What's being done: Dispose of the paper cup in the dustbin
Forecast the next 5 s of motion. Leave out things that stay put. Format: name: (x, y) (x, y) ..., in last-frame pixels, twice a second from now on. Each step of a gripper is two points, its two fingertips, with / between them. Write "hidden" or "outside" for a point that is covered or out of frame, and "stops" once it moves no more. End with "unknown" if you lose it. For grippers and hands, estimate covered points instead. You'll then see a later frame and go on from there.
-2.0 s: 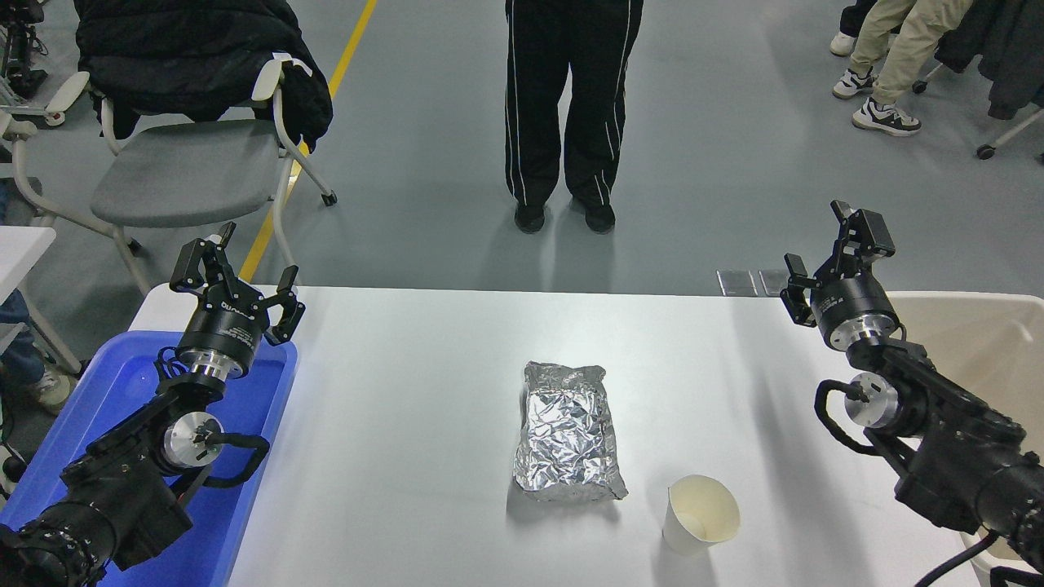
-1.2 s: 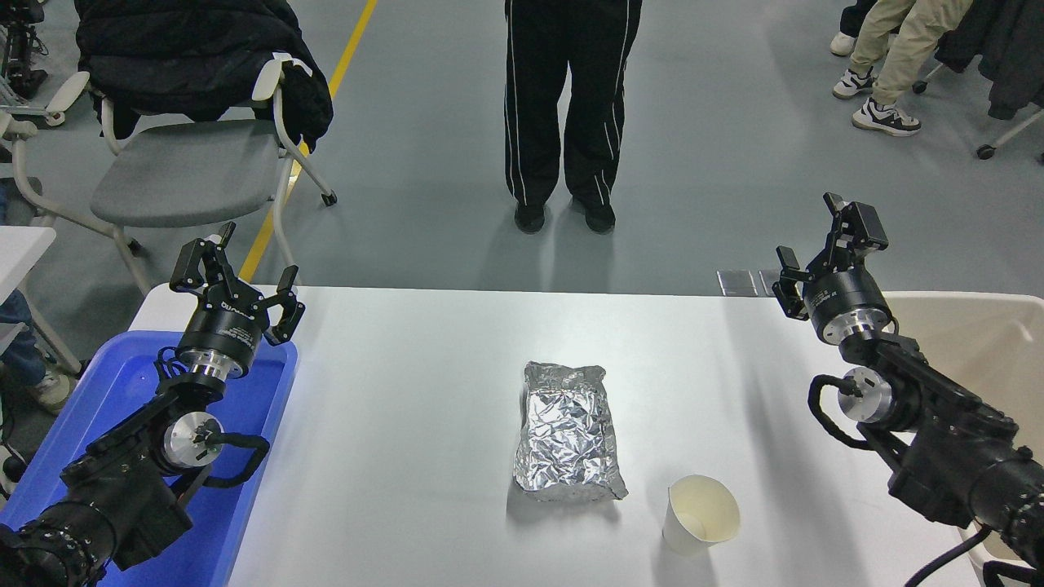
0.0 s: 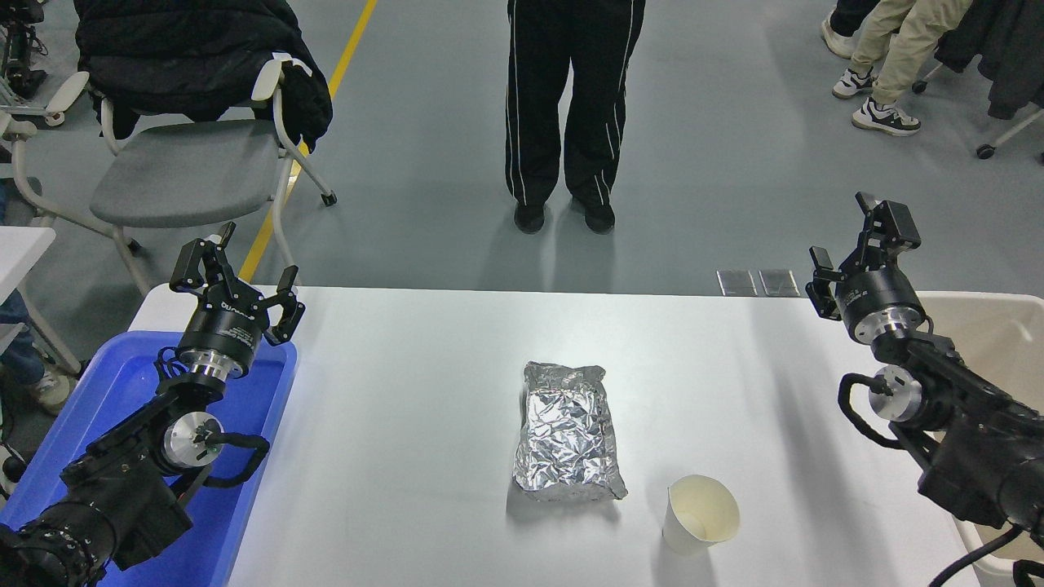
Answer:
white paper cup: (700, 514) (700, 514) (700, 514) (700, 514) (700, 514) (700, 514) (700, 514) (700, 514) (693, 502) (690, 486) (661, 405)
right gripper: (861, 196)/(817, 249) (790, 165)/(782, 224) (695, 193)/(737, 227) (640, 342)/(679, 331) (641, 435)/(672, 411) (664, 476)/(691, 450) (686, 495)/(711, 474) (696, 495)/(716, 486) (705, 488)/(723, 491) (703, 471)/(723, 475) (673, 393)/(697, 395)

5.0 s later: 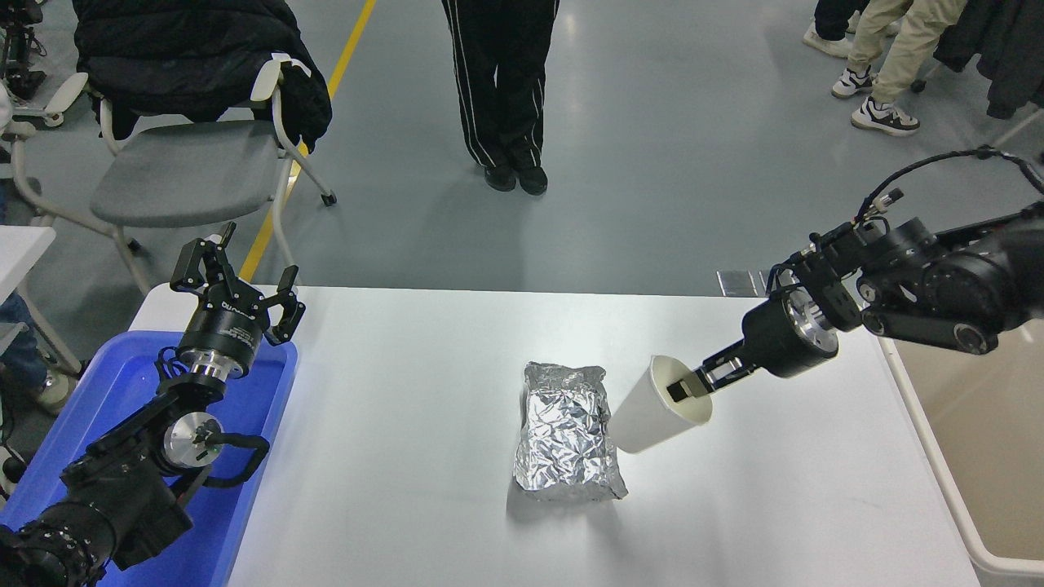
white paper cup: (661, 403) (589, 280) (630, 155) (800, 117) (926, 181) (1024, 290) (1038, 386) (988, 423) hidden hidden hidden
right gripper: (672, 391)/(697, 393) (614, 274)/(643, 279) (662, 160)/(685, 176) (819, 124)/(829, 143) (915, 129)/(899, 152) outside (1037, 364)/(1014, 397) (1016, 374)/(988, 412) (998, 303)/(981, 351) (955, 182)/(953, 246) (869, 74)/(850, 150)

